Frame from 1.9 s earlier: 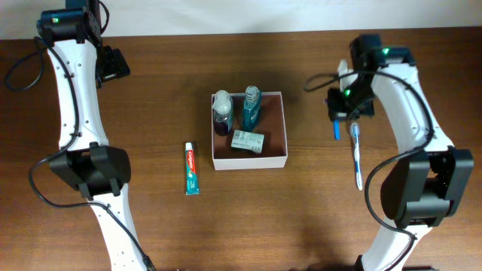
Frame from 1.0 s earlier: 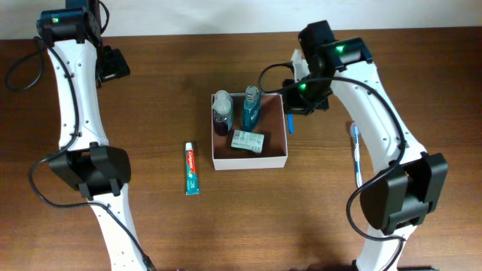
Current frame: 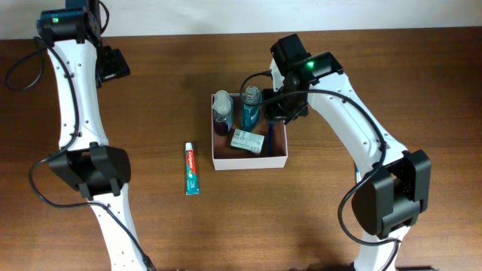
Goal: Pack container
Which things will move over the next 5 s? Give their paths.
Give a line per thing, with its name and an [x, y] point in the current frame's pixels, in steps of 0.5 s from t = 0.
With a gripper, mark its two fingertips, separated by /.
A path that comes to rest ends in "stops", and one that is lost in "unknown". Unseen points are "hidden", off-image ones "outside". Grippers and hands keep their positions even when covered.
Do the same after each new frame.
blue and white toothbrush: [357, 156] [357, 156] [357, 156] [357, 156] [357, 156] [357, 156] [357, 156] [357, 156] [355, 156] [354, 155] [352, 144]
robot's right gripper: [266, 116]/[274, 116] [309, 117]/[329, 120] [357, 142]/[384, 146] [348, 150]/[376, 153] [346, 158]/[372, 162] [344, 165]/[370, 170] [338, 161]/[363, 165] [337, 163]/[363, 165] [343, 164]/[356, 165] [351, 165]/[351, 165] [353, 160]/[353, 160]

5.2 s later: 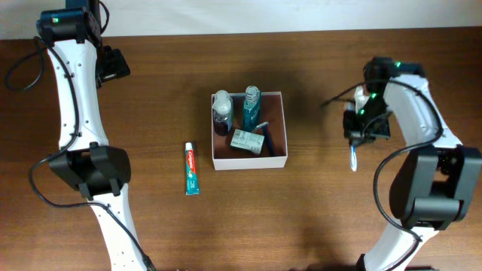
blue and white toothbrush: [352, 136] [305, 113] [290, 116] [275, 120] [261, 123] [260, 124] [265, 130] [268, 131] stops
robot's right gripper: [349, 143]/[349, 143] [300, 121]/[300, 121] [266, 118]/[266, 118] [271, 120]/[271, 120] [256, 128]/[256, 128] [255, 129]/[255, 129] [251, 125]/[261, 133] [263, 122]/[275, 132] [312, 110]/[342, 125] [369, 118]/[405, 132] [381, 124]/[419, 132]

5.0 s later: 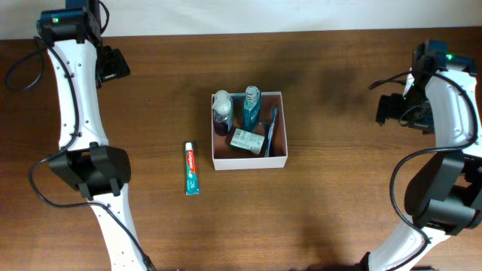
robot's left gripper: [81, 91]/[119, 78] [86, 79]/[123, 65] [111, 89]/[144, 72] [112, 66]/[159, 55] [142, 113]/[185, 108] [157, 140]/[197, 135] [163, 150]/[200, 144] [163, 155]/[200, 151] [165, 155]/[200, 152] [170, 158]/[204, 155] [169, 163]/[203, 160]

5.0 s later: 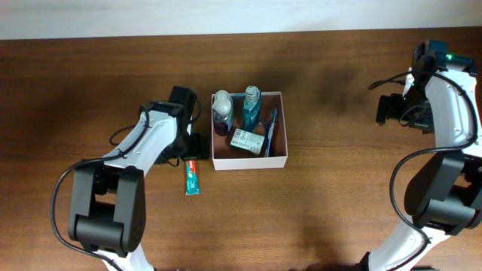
Colgate toothpaste tube: [191, 169] [191, 169] [191, 169] [191, 170] [189, 170] [188, 165] [186, 137] [195, 97] [227, 90] [248, 106] [262, 122]
robot's left gripper: [170, 161]/[203, 159] [170, 167]/[203, 164] [170, 169]/[203, 165] [172, 168]/[202, 164] [185, 166]/[191, 165] [186, 166]/[191, 165] [182, 129]/[187, 128] [187, 79]/[191, 79] [250, 77]/[253, 79] [273, 92]/[276, 95] [268, 112]/[271, 116]

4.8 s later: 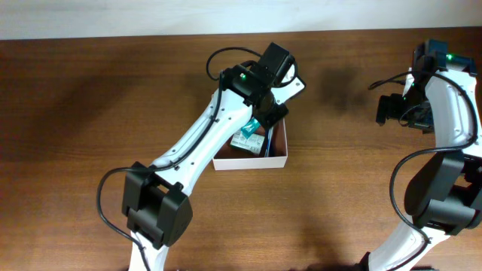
Colgate toothpaste tube: [262, 117] [261, 132] [269, 137] stops
robot's left gripper: [269, 110]/[272, 113] [266, 118]/[270, 123] [260, 114]/[271, 127] [221, 98]/[253, 123] [144, 127]/[199, 141] [119, 144]/[178, 155] [131, 134]/[183, 139] [134, 134]/[178, 142] [130, 154]/[174, 163] [119, 159]/[165, 165] [134, 168]/[174, 175]

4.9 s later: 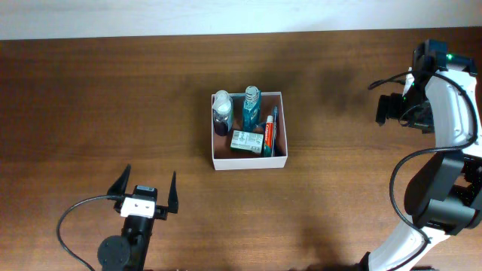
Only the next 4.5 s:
robot's right gripper: [381, 124]/[419, 131] [381, 124]/[419, 131] [381, 124]/[419, 131] [381, 124]/[419, 131] [377, 115]/[417, 121] [377, 103]/[430, 104] [412, 133]/[476, 137] [410, 146]/[475, 150] [376, 152]/[429, 150] [348, 161]/[393, 155]

